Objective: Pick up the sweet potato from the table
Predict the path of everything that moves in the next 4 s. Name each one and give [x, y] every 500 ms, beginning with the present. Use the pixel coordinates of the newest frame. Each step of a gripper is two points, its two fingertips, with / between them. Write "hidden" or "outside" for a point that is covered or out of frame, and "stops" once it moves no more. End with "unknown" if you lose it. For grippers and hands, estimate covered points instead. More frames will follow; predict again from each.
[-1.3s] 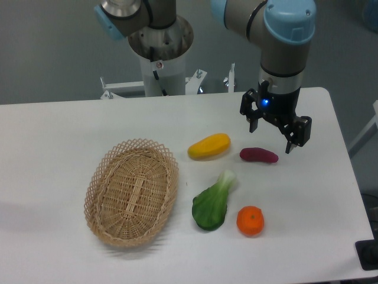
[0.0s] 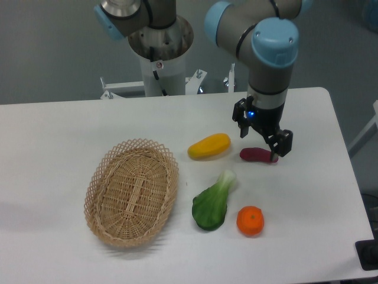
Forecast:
purple sweet potato: [259, 155] [259, 155] [259, 155] [259, 155] [260, 155] [268, 156] [276, 166] [253, 162] [248, 161]
gripper: [272, 157]/[245, 136] [266, 162]/[253, 136] [265, 163]/[255, 137] [257, 163]/[248, 138] [255, 159]/[250, 146] [260, 158]/[257, 151] [274, 171]/[267, 164] [245, 164]/[236, 157] [245, 164]/[236, 158]

